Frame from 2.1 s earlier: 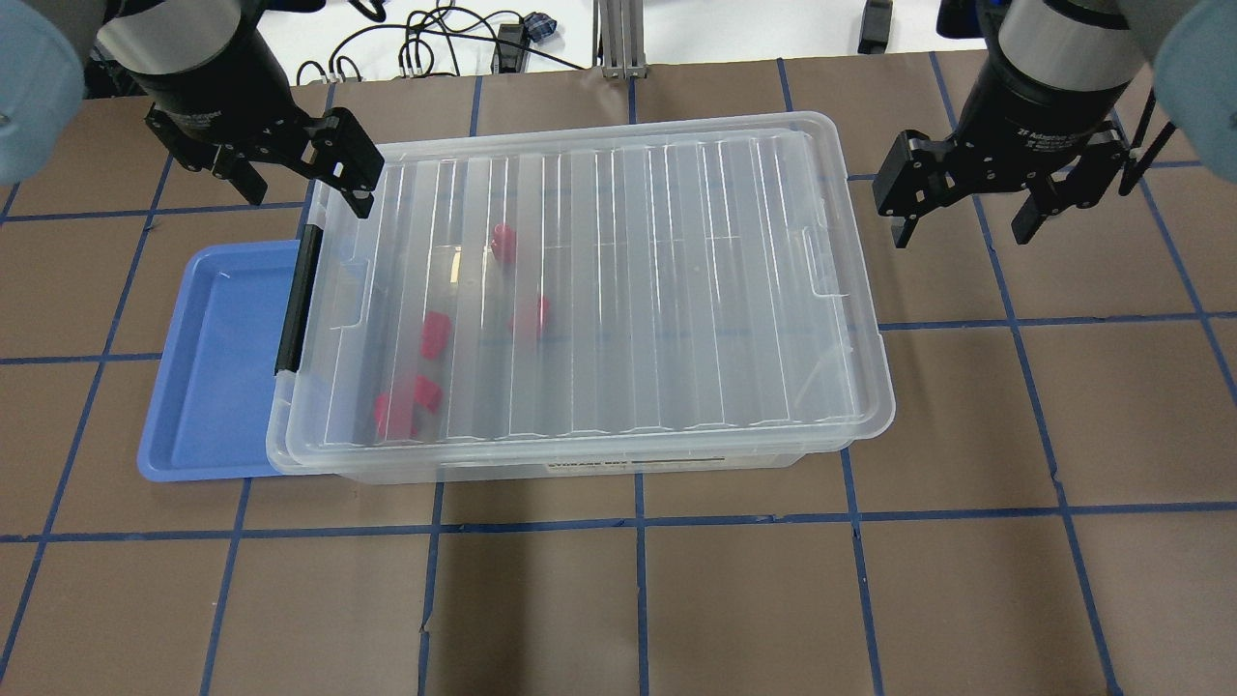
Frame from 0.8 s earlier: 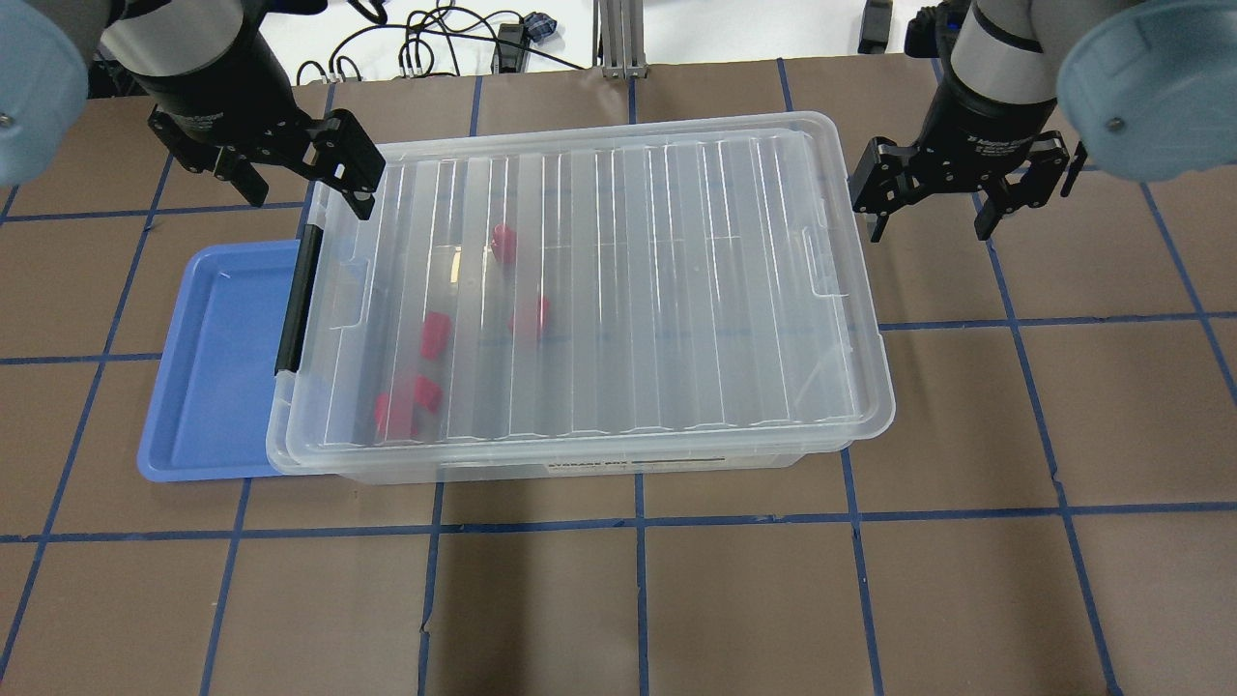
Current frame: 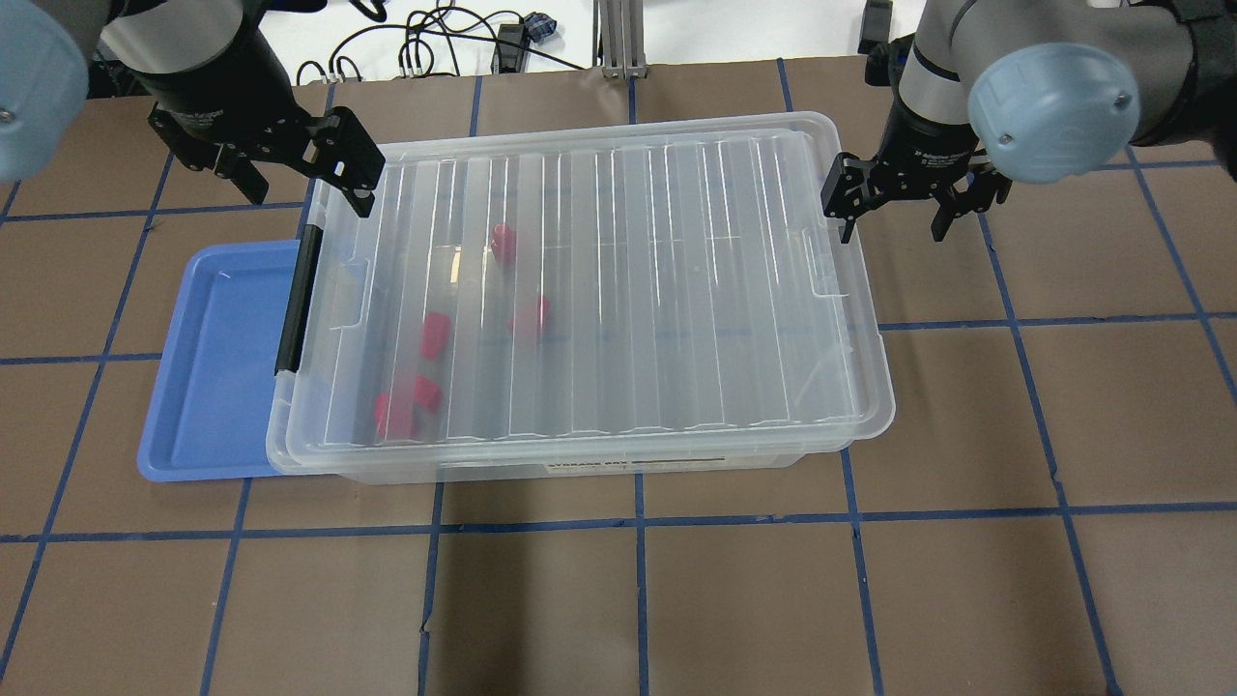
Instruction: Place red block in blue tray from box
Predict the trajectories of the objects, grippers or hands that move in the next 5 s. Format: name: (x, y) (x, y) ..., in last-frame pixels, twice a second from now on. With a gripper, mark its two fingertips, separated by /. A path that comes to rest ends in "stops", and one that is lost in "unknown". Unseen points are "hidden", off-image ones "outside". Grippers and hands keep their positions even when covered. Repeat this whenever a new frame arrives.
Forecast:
clear plastic box lid: (584, 282) (584, 282) (584, 282) (595, 281) (628, 279) (679, 276) (717, 274) (743, 272) (759, 271) (767, 273) (775, 274)
robot's left gripper: (268, 197)/(365, 208) (268, 198)/(366, 209) (269, 200)/(366, 211) (268, 202)/(365, 213) (267, 201)/(365, 212) (267, 201)/(364, 212) (268, 202)/(365, 213) (275, 199)/(370, 209) (299, 231)/(389, 240) (380, 268)/(456, 277) (397, 290)/(468, 298)
robot's right gripper: (847, 236)/(932, 235) (843, 242)/(927, 239) (842, 245)/(925, 242) (845, 246)/(927, 243) (881, 236)/(964, 236) (928, 227)/(1012, 225) (977, 224)/(1062, 215) (1000, 221)/(1086, 208) (1016, 223)/(1101, 207) (1026, 224)/(1112, 206) (1033, 227)/(1119, 206)

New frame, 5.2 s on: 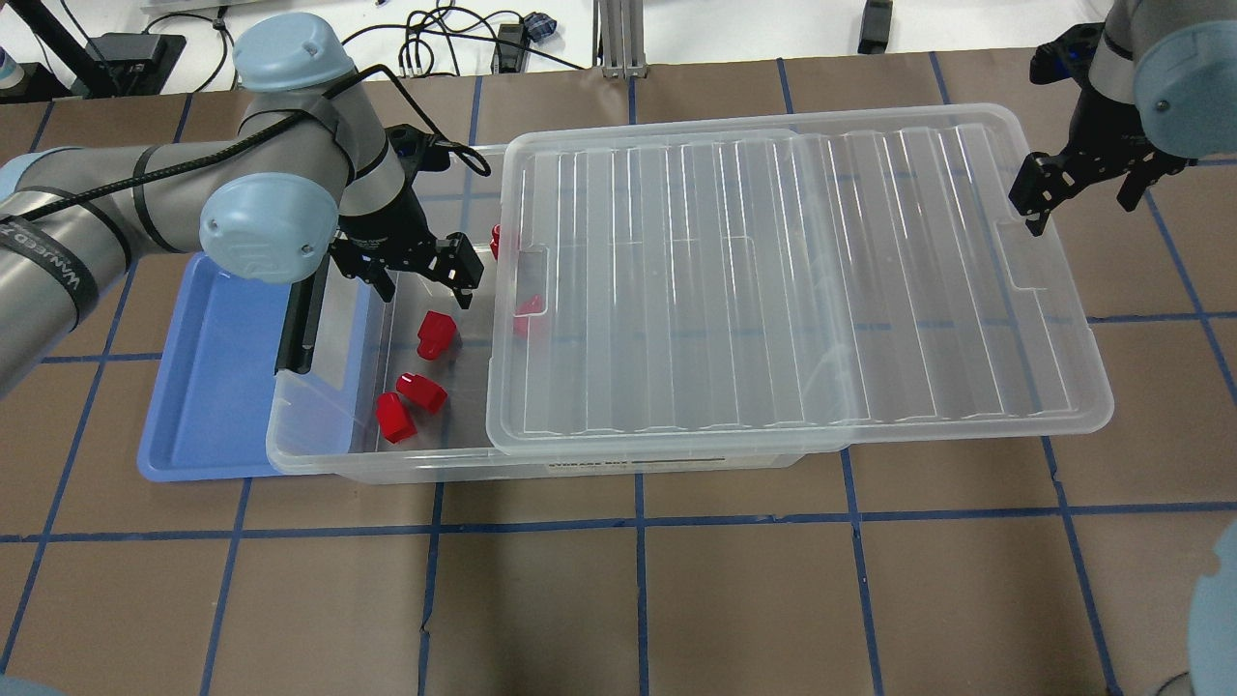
clear plastic box lid: (779, 275) (790, 272) (801, 270) stops
red block: (435, 334) (435, 334) (435, 334) (435, 334) (435, 334) (416, 314) (386, 279) (355, 245) (317, 250) (273, 284) (237, 316)
robot's left gripper: (395, 295)/(465, 301) (402, 315)/(469, 321) (406, 328)/(471, 332) (412, 331)/(475, 336) (417, 331)/(480, 336) (426, 336)/(466, 338) (429, 312)/(454, 313) (385, 249)/(414, 249) (259, 225)/(289, 222) (192, 268)/(215, 271) (229, 316)/(251, 320)
robot's right gripper: (1036, 228)/(1122, 205) (1052, 220)/(1139, 194) (1067, 216)/(1157, 189) (1070, 211)/(1161, 184) (1073, 197)/(1167, 169) (1093, 173)/(1193, 145) (1108, 167)/(1213, 138) (1110, 169)/(1215, 141) (1114, 178)/(1217, 152) (1130, 194)/(1229, 179) (1145, 209)/outside

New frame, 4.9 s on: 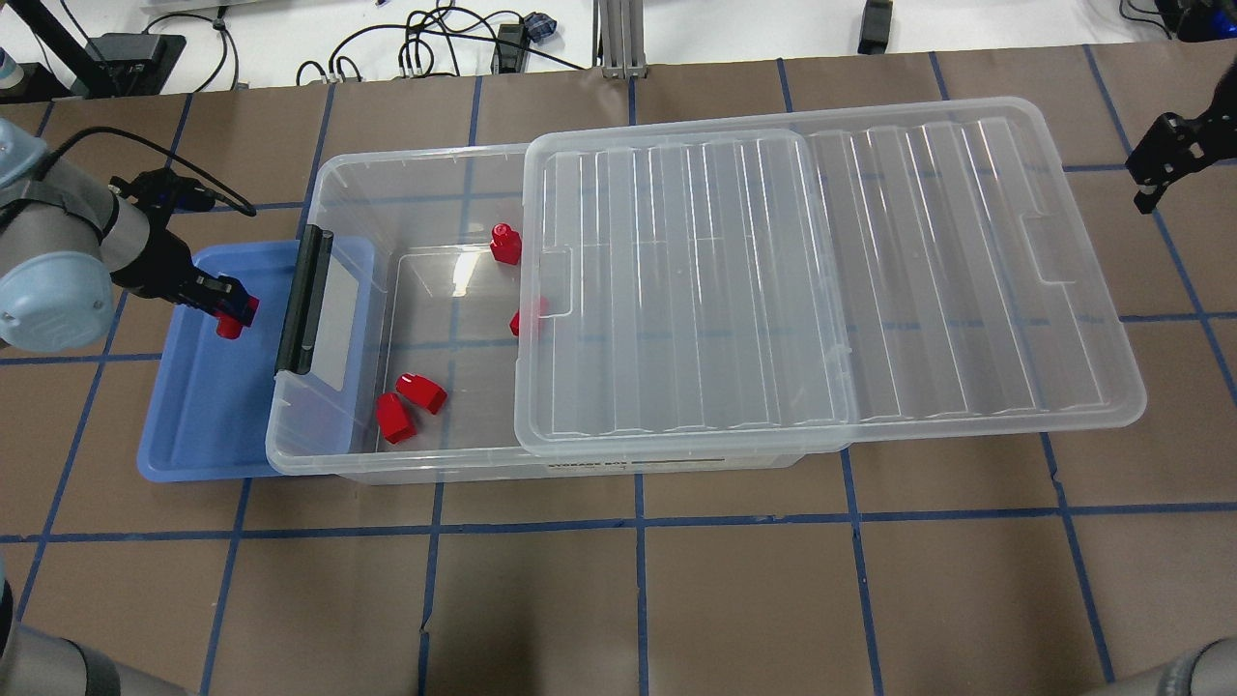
clear plastic box lid: (806, 269) (806, 269) (803, 269) (798, 271) (750, 272) (687, 277) (632, 280) (606, 281) (590, 282) stops
red block: (234, 315) (259, 324) (269, 327) stops
robot's left gripper: (227, 312)/(249, 316) (209, 298)/(253, 303) (190, 263)/(259, 269) (259, 208)/(347, 222) (292, 198)/(394, 210) (268, 219)/(367, 228) (274, 212)/(372, 220) (286, 215)/(384, 224) (283, 215)/(382, 225) (289, 232)/(386, 242) (287, 229)/(384, 240)
robot's right gripper: (1145, 206)/outside (1144, 224)/(1235, 226) (1113, 241)/(1202, 245) (1084, 242)/(1170, 243) (1038, 236)/(1125, 236) (968, 231)/(1054, 234) (908, 229)/(993, 237) (877, 231)/(961, 240) (864, 233)/(948, 241) (879, 210)/(968, 219) (906, 210)/(1010, 220)

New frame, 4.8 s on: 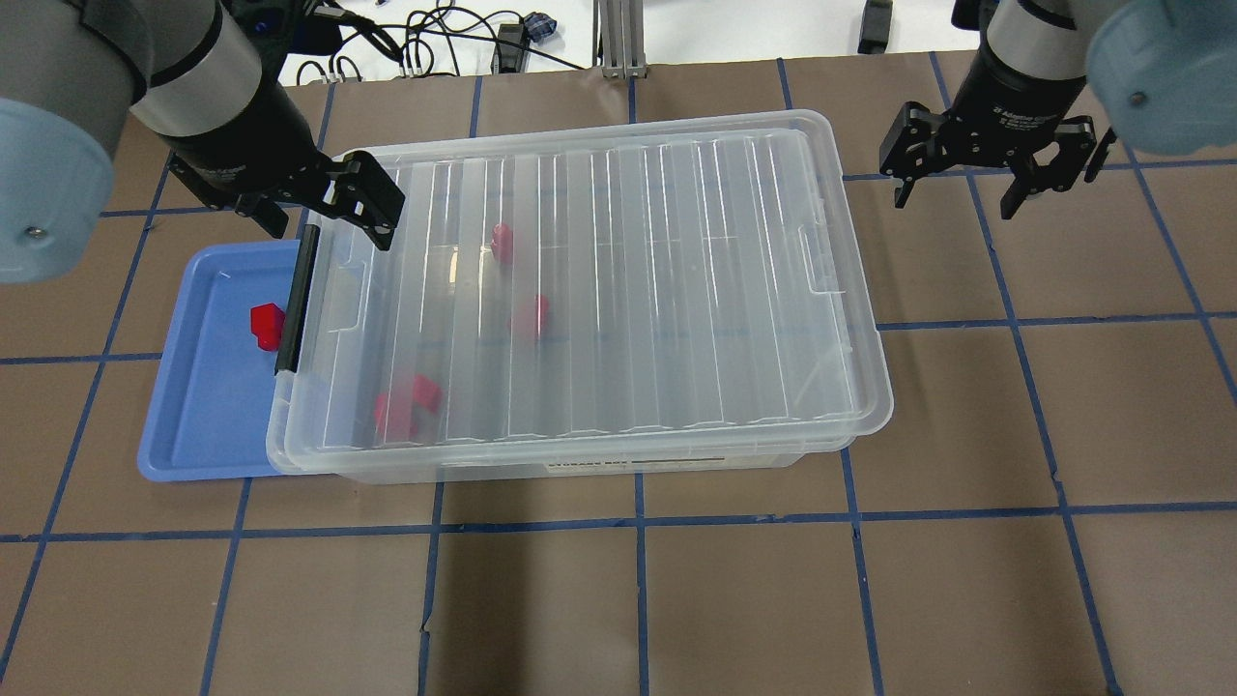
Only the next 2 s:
robot's right gripper: (901, 201)/(998, 212) (895, 227)/(1007, 234) (891, 254)/(1004, 260) (891, 249)/(1003, 255) (892, 244)/(1005, 250)

